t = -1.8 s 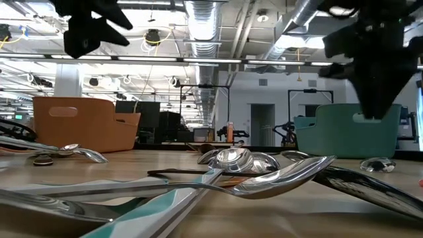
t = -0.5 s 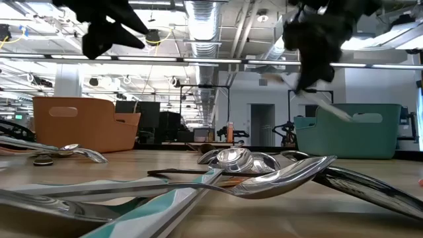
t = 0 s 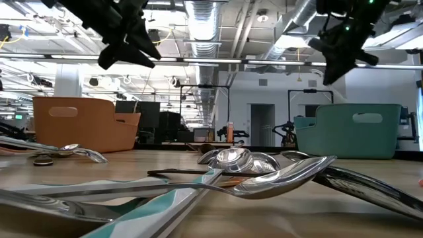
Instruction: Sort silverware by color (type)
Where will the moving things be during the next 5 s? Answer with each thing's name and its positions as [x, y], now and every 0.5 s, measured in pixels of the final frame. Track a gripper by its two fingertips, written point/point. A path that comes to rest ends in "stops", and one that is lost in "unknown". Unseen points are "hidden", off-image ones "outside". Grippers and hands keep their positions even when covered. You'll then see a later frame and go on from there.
orange-handled spoon: hidden hidden hidden hidden hidden hidden [354, 110] [237, 7] hidden hidden hidden
robot's left gripper: [155, 66]/[160, 59] [157, 67]/[161, 61] [158, 65]/[163, 58] [168, 47]/[171, 36] [162, 28]/[164, 13] [147, 24]/[149, 8] [143, 29]/[146, 13] outside outside outside outside
robot's right gripper: [326, 85]/[328, 85] [310, 82]/[325, 87] [312, 65]/[327, 77] outside outside outside [366, 118]/[366, 119] [229, 4]/[229, 5] outside outside outside

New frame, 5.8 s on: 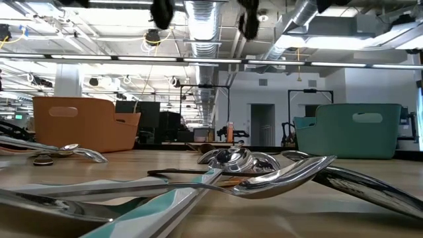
orange-handled spoon: hidden [66, 25] [22, 7] hidden hidden hidden hidden hidden hidden hidden hidden
plain silver spoon: [290, 159] [290, 159] [290, 159] [290, 159] [290, 159] [290, 159] [290, 159] [290, 159] [290, 159] [280, 148] [235, 96]
robot's left gripper: outside [107, 14]/[107, 14] [17, 2]/[17, 2] outside outside outside outside outside [165, 51]/[167, 42] [155, 71]/[158, 64] [156, 72]/[159, 66]
robot's right gripper: outside [224, 38]/[226, 48] [225, 41]/[228, 51] [227, 39]/[230, 50] [239, 54]/[243, 65] [268, 84]/[273, 92] [291, 110]/[295, 115] [278, 116]/[284, 120] [268, 149]/[283, 157] [281, 161]/[282, 162] [232, 100]/[233, 101]

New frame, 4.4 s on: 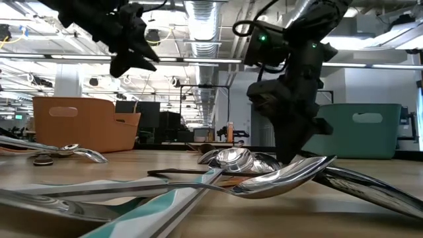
plain silver spoon: [290, 159] [244, 107] [215, 57] [212, 23] [208, 3] hidden hidden [172, 28] [138, 60] hidden hidden
robot's left gripper: [156, 70]/[159, 63] [152, 77]/[156, 71] [180, 33]/[182, 24] [200, 14]/outside outside outside outside outside [127, 58]/[127, 58] [109, 64]/[109, 64] [98, 93]/[100, 93]
robot's right gripper: [280, 164]/[285, 166] [243, 113]/[244, 114] [215, 53]/[215, 54] [210, 18]/[210, 19] outside/[211, 0] outside outside/[208, 4] [210, 22]/[210, 30] [211, 26]/[211, 34] [212, 31]/[212, 39] [213, 44]/[214, 51]

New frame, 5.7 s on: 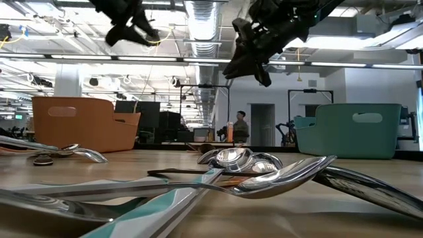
orange-and-white-handled spoon: [213, 149] [213, 149] [213, 149] [213, 149] [213, 149] [213, 149] [213, 148] [227, 118] [225, 66] [207, 45] [199, 43]
robot's left gripper: [152, 44]/[157, 37] [159, 27]/[165, 18] [170, 42]/[174, 34] [166, 59]/[170, 51] [157, 70]/[162, 62] [157, 70]/[162, 62] [157, 71]/[162, 63] [158, 69]/[164, 61] [185, 43]/[189, 32] [187, 12]/[191, 8] [206, 37]/[207, 31]
robot's right gripper: [223, 73]/[226, 78] [225, 79]/[228, 84] [240, 97]/[246, 101] [238, 131]/[246, 133] [232, 132]/[243, 138] [232, 144]/[242, 149] [238, 144]/[239, 145] [259, 111]/[259, 111] [254, 56]/[254, 56] [238, 50]/[238, 51] [233, 49]/[233, 49]

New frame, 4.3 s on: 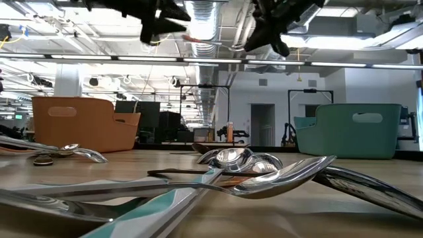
orange-and-white-handled spoon: [215, 44] [201, 44] [198, 42] [195, 42] [189, 46] [183, 50] [132, 34] [49, 21] [5, 28] hidden hidden
robot's left gripper: [187, 27]/[191, 18] [196, 26]/[197, 22] [208, 50]/[210, 45] [206, 50]/[206, 50] [203, 51]/[203, 51] [200, 53]/[200, 53] [145, 44]/[145, 43] [34, 25]/[34, 25] outside outside outside
robot's right gripper: [246, 48]/[246, 49] [233, 49]/[234, 49] [233, 48]/[233, 48] [231, 47]/[232, 47] [229, 43]/[229, 43] [224, 38]/[225, 40] [236, 54]/[244, 62] [239, 58]/[246, 64] [242, 61]/[248, 67] [245, 63]/[251, 70] [245, 64]/[252, 70]

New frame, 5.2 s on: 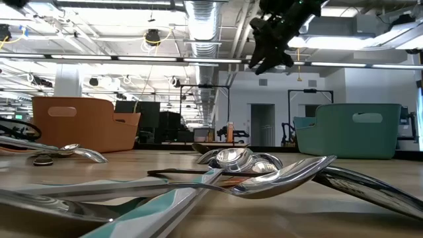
robot's left gripper: outside [99, 22]/[105, 3] [144, 49]/[145, 35] [168, 54]/[166, 41] [161, 42]/[160, 27] [161, 36]/[162, 24] [164, 39]/[166, 27] [164, 40]/[166, 27] [163, 42]/[166, 29] [160, 46]/[163, 34] [160, 44]/[163, 31]
robot's right gripper: [250, 68]/[257, 74] [264, 95]/[274, 103] [294, 97]/[310, 104] outside outside outside outside outside outside outside outside

